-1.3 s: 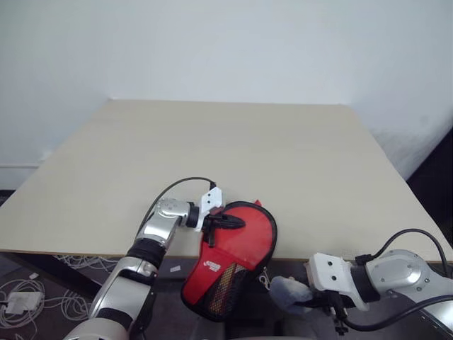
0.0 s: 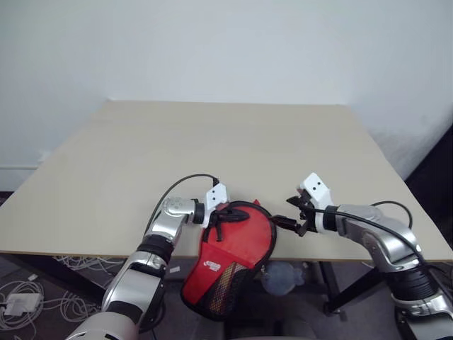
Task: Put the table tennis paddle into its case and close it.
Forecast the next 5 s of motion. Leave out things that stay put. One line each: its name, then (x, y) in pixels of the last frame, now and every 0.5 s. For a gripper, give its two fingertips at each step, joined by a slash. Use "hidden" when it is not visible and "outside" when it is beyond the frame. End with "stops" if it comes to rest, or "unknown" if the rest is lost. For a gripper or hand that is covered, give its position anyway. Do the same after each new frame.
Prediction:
red and black paddle case: (230, 258) (226, 259) (224, 256) (225, 240) (222, 226) (217, 215) (216, 216) (216, 217) (219, 216) (223, 215) (226, 214)
blue and white plush keychain: (281, 278) (251, 290) (247, 284) (258, 274) (255, 263) (252, 256) (251, 257) (251, 258) (254, 258) (256, 259) (258, 259)
left gripper: (250, 217)/(246, 212) (243, 210)/(239, 206) (231, 187)/(228, 184) (229, 191)/(226, 188) (228, 196)/(224, 192) (226, 199)/(222, 195) (223, 201)/(219, 197) (221, 202)/(217, 198) (224, 202)/(221, 198) (228, 202)/(224, 198) (231, 202)/(227, 198)
right gripper: (268, 218)/(286, 200) (257, 226)/(271, 213) (257, 215)/(260, 213) (248, 198)/(251, 196) (241, 189)/(243, 186) (232, 182)/(234, 178) (231, 183)/(233, 178) (226, 181)/(230, 174) (246, 207)/(251, 195) (266, 232)/(273, 217) (281, 257)/(288, 237)

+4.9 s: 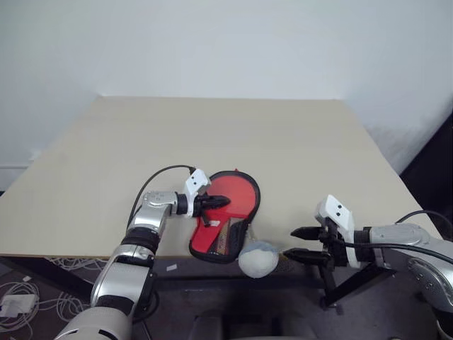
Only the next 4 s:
blue and white plush keychain: (258, 259) (258, 259) (257, 260) (256, 262) (258, 261) (261, 274) (260, 284) (243, 280) (241, 279)
left gripper: (231, 202)/(227, 198) (231, 202)/(227, 198) (231, 202)/(227, 198) (231, 202)/(227, 198) (230, 202)/(226, 198) (230, 202)/(227, 197) (231, 201)/(228, 196) (231, 199)/(227, 193) (205, 182)/(189, 173)
right gripper: (282, 253)/(290, 234) (273, 263)/(279, 241) (260, 264)/(267, 242) (257, 265)/(263, 247) (264, 258)/(267, 251) (267, 271)/(268, 262) (263, 283)/(263, 266) (248, 218)/(258, 198) (245, 184)/(263, 172)

